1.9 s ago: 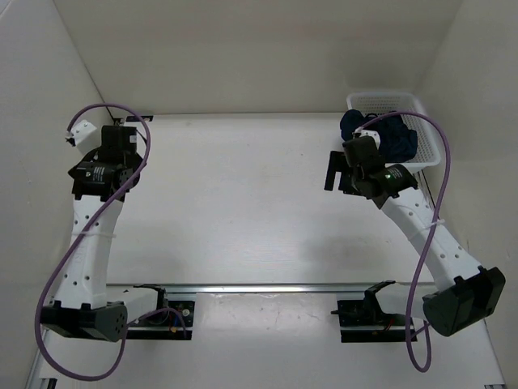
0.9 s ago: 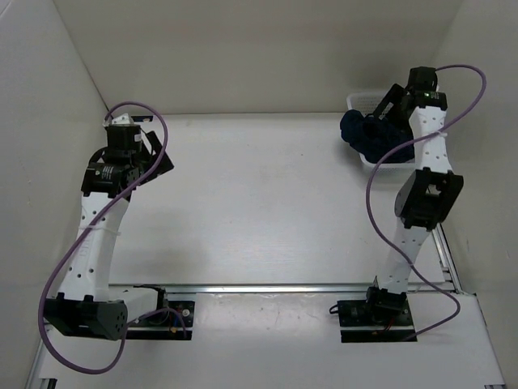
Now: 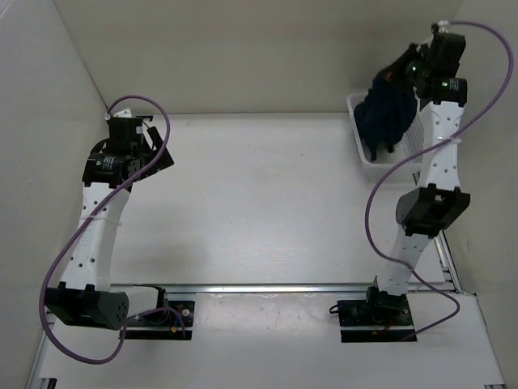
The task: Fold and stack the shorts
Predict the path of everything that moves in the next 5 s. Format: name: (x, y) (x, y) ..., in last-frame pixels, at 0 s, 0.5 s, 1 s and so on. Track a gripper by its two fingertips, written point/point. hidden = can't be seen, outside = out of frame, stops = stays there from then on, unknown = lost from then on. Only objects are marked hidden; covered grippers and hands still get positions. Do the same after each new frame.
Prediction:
navy blue shorts: (385, 113) (234, 184) (198, 212) (197, 213) (197, 213) (198, 209) (198, 209) (200, 199) (228, 134) (243, 163) (251, 178)
robot's left gripper: (138, 173)/(166, 160) (116, 166)/(142, 148) (151, 205)/(171, 192) (160, 214)/(180, 201) (176, 193)/(176, 193) (174, 171)/(174, 171) (174, 174)/(174, 174) (172, 158)/(172, 158) (168, 104)/(168, 104) (190, 200)/(210, 191) (216, 222)/(240, 219)
robot's right gripper: (378, 73)/(378, 73) (242, 168)/(254, 166) (268, 199)/(284, 198) (211, 229)/(231, 222) (216, 235)/(216, 235) (209, 222)/(230, 219) (201, 226)/(212, 224) (225, 212)/(225, 212) (285, 101)/(285, 101) (295, 198)/(315, 197) (301, 195)/(324, 201)

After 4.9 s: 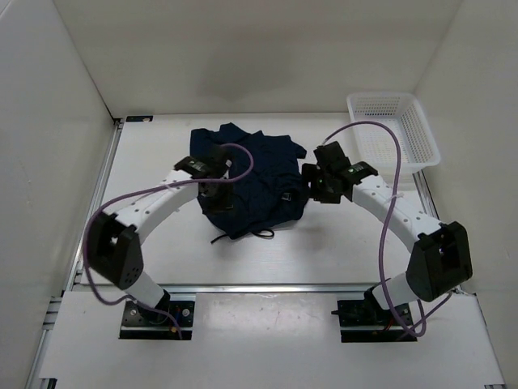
navy blue shorts: (251, 178) (251, 178) (249, 171) (249, 173) (249, 181) (249, 181) (246, 168) (260, 162) (262, 183) (259, 193) (258, 189)
robot's left gripper: (219, 215)/(233, 214) (229, 223)/(240, 221) (231, 210)/(231, 210) (207, 162)/(210, 161) (204, 224)/(216, 218) (221, 237)/(232, 233) (230, 216)/(230, 216) (210, 140)/(210, 140) (240, 201)/(241, 201) (197, 198)/(213, 189) (203, 202)/(203, 202)
robot's right gripper: (300, 198)/(320, 200) (299, 194)/(318, 205) (296, 204)/(296, 204) (306, 141)/(306, 141) (305, 216)/(331, 214) (301, 199)/(320, 208) (302, 195)/(302, 195) (308, 118)/(308, 118) (337, 159)/(340, 160) (264, 245)/(285, 237) (268, 238)/(268, 238)

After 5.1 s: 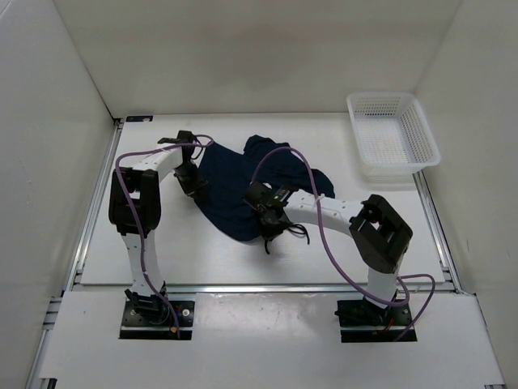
navy blue shorts: (257, 188) (257, 187) (259, 184) (259, 168) (268, 171) (275, 180) (275, 180) (273, 165) (291, 167) stops
robot's left gripper: (203, 201)/(203, 201) (190, 197)/(203, 189) (199, 196)/(199, 196) (197, 134)/(197, 134) (204, 219)/(206, 217) (210, 182)/(229, 171) (220, 184)/(220, 184) (203, 163)/(203, 163) (205, 152)/(208, 150) (240, 203)/(252, 199) (250, 186)/(250, 186)
robot's right gripper: (269, 237)/(269, 237) (263, 242)/(286, 232) (267, 232)/(267, 232) (313, 139)/(313, 139) (314, 235)/(341, 231) (306, 225)/(324, 236) (294, 235)/(305, 252) (313, 179)/(314, 179) (332, 193)/(333, 193) (340, 200)/(341, 201) (342, 200)/(343, 200)

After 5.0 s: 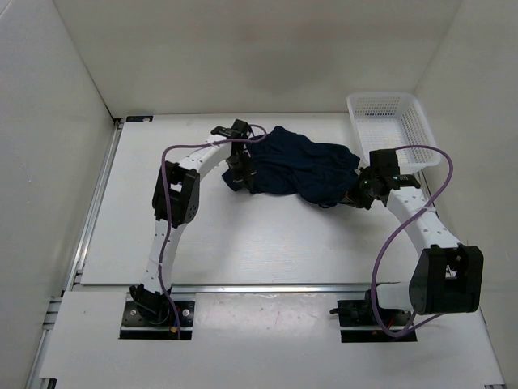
navy blue shorts: (295, 167) (275, 144) (276, 199) (276, 200) (276, 200) (278, 184) (279, 177) (277, 186) (277, 190) (269, 169) (254, 157)
robot's left gripper: (251, 189)/(251, 189) (187, 121)/(187, 121) (181, 229)/(193, 220) (185, 247)/(200, 236) (201, 243)/(201, 242) (204, 225)/(204, 225) (190, 177)/(190, 177) (202, 222)/(202, 222) (202, 221)/(202, 221) (201, 199)/(201, 199) (144, 118)/(144, 118)
robot's right gripper: (342, 200)/(343, 200) (344, 148)/(345, 149) (336, 236)/(357, 249) (331, 237)/(345, 253) (326, 233)/(339, 249) (335, 231)/(335, 231) (348, 175)/(350, 175) (336, 228)/(348, 243) (325, 224)/(335, 239) (331, 190)/(331, 190) (352, 142)/(352, 142)

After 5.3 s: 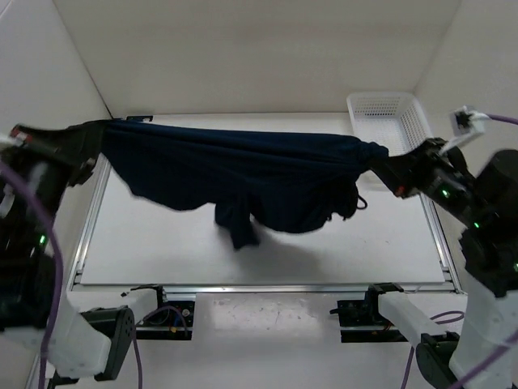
navy blue shorts: (247, 173) (245, 226) (255, 219) (256, 219) (257, 216) (258, 207) (257, 191) stops
robot's left gripper: (98, 119)/(98, 119) (125, 114)/(125, 114) (170, 146)/(180, 138) (176, 188)/(186, 182) (186, 210)/(194, 204) (187, 172)/(194, 166) (175, 157)/(186, 149) (197, 196)/(203, 194) (231, 233)/(238, 233) (236, 239)/(236, 239) (234, 239)/(234, 239)
robot's right gripper: (370, 157)/(370, 157) (357, 164)/(357, 164) (320, 156)/(343, 166) (328, 199)/(350, 208) (325, 217)/(340, 225) (324, 197)/(325, 198) (316, 175)/(333, 189) (307, 185)/(330, 196) (319, 201)/(328, 204) (322, 210)/(331, 213) (322, 209)/(332, 212)

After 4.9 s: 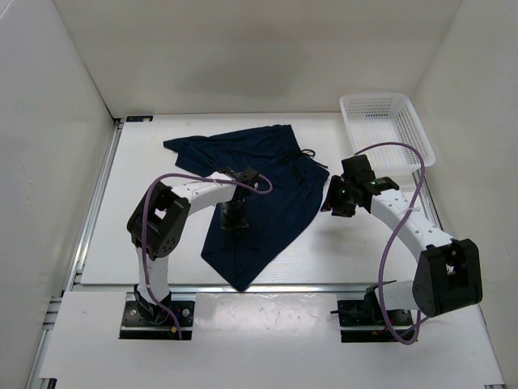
navy blue shorts: (255, 191) (255, 191) (254, 191) (247, 190) (246, 190) (245, 190) (243, 192) (247, 194) stops
robot's left gripper: (233, 239)/(234, 239) (232, 239)/(234, 239) (226, 235)/(226, 235) (170, 211)/(174, 209) (166, 205)/(180, 199) (205, 243)/(218, 238) (202, 246)/(213, 241) (191, 217)/(202, 212) (174, 252)/(185, 244) (190, 239)/(190, 239) (182, 232)/(182, 232)
robot's right gripper: (322, 209)/(332, 212) (323, 209)/(332, 213) (323, 209)/(332, 213) (323, 209)/(333, 213) (317, 210)/(336, 217) (309, 185)/(321, 189) (318, 195)/(318, 195) (313, 225)/(332, 232) (317, 217)/(337, 226) (314, 223)/(332, 231) (322, 229)/(322, 229)

